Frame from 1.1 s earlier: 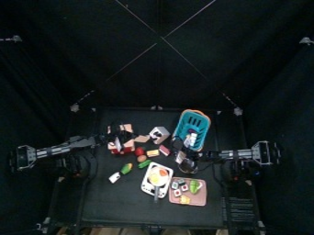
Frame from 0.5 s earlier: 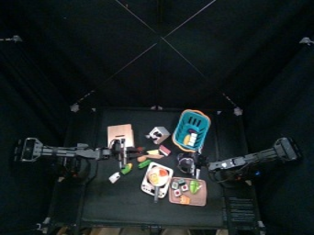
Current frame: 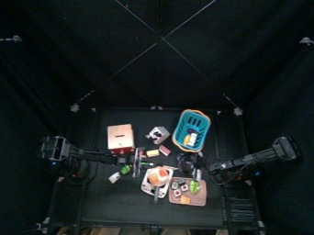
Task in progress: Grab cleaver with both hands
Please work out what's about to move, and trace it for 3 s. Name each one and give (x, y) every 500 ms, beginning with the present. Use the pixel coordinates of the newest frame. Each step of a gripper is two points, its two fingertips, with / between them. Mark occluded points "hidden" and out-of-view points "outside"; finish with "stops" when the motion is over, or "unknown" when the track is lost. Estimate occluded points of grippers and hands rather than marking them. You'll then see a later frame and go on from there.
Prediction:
wooden toy cleaver: (168, 167) (175, 172) (177, 172) (177, 171) (178, 170) (181, 174) (184, 178)
robot's left gripper: (154, 163)/(153, 168) (161, 168)/(160, 173) (163, 168)/(162, 173) (165, 168)/(164, 173) (165, 167)/(165, 172) (169, 172)/(168, 177) (172, 178)/(171, 183)
robot's right gripper: (181, 172)/(182, 161) (182, 174)/(184, 164) (183, 178)/(183, 168) (183, 177)/(184, 169) (186, 173)/(186, 170) (189, 176)/(189, 174) (193, 178)/(193, 177)

